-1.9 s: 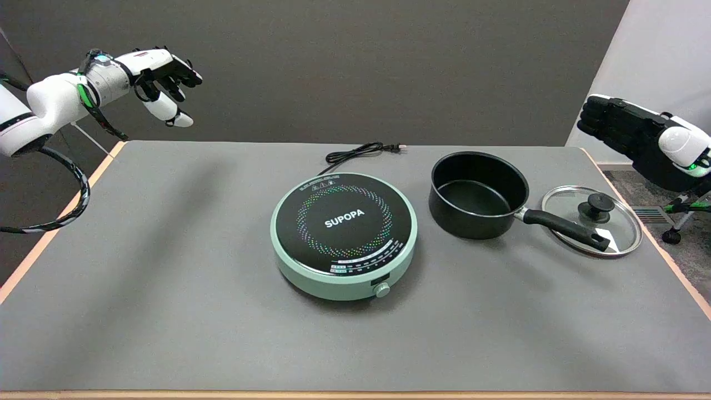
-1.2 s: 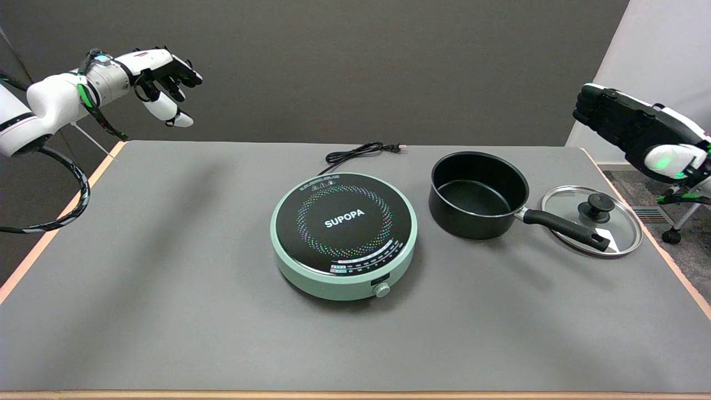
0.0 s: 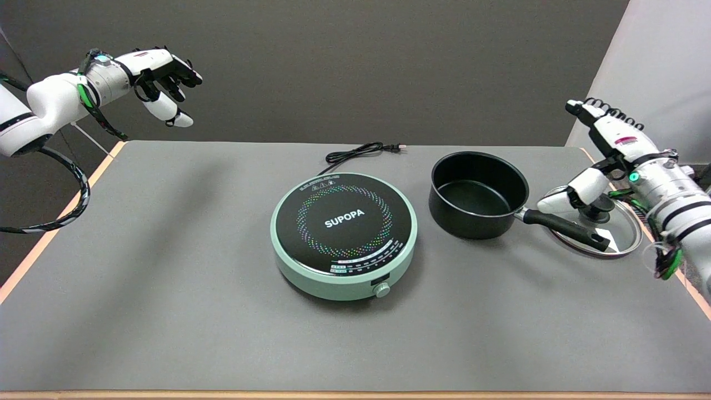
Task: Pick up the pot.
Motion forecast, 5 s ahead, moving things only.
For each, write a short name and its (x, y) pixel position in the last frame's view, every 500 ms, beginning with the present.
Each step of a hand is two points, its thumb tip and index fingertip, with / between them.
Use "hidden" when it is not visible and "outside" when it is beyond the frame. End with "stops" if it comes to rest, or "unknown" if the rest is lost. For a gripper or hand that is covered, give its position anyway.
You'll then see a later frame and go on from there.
right robot hand: (540, 206)/(568, 107) (524, 220)/(559, 107) (529, 269)/(555, 144) (529, 270)/(549, 146) (529, 267)/(552, 156) (514, 267)/(544, 168) (505, 265)/(544, 175) (512, 252)/(563, 170) (517, 241)/(565, 171) (507, 249)/(549, 184) (502, 250)/(539, 188)

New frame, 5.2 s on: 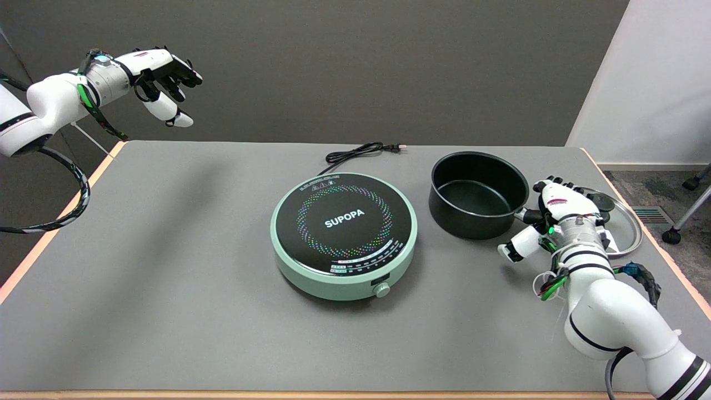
right robot hand: (500, 250)/(535, 189) (509, 252)/(545, 190) (505, 252)/(538, 197) (503, 254)/(527, 209) (509, 255)/(524, 222) (519, 255)/(524, 224) (513, 250)/(527, 223) (505, 245)/(529, 220) (499, 250)/(525, 217) (496, 256)/(517, 215) (493, 259)/(514, 217)

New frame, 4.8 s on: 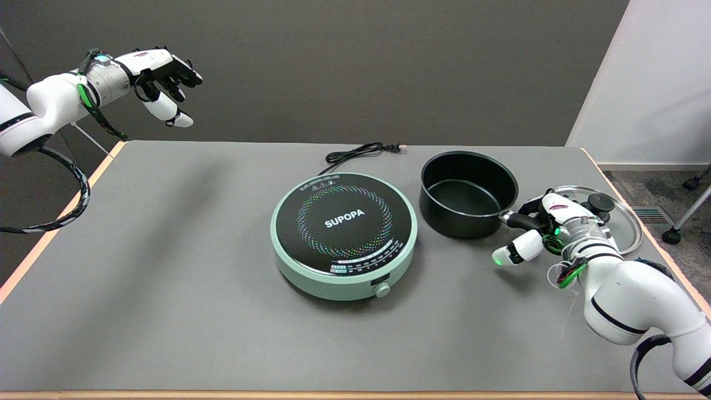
right robot hand: (494, 258)/(515, 216) (490, 260)/(511, 218) (492, 259)/(510, 220) (503, 255)/(517, 219) (513, 250)/(524, 219) (510, 244)/(524, 217) (503, 250)/(514, 220) (497, 263)/(513, 227) (500, 269)/(515, 232) (509, 258)/(517, 230) (516, 253)/(522, 228)

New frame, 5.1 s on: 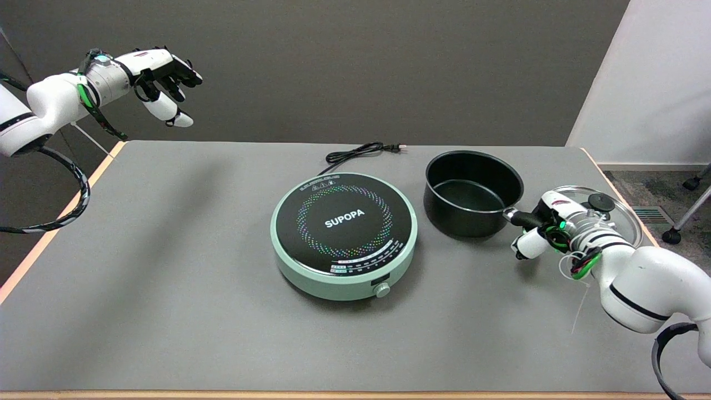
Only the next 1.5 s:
black saucepan with handle: (483, 199) (492, 182) (493, 166) (478, 149)
right robot hand: (517, 252)/(523, 228) (528, 237)/(535, 215) (539, 221)/(542, 198) (538, 204)/(534, 179)

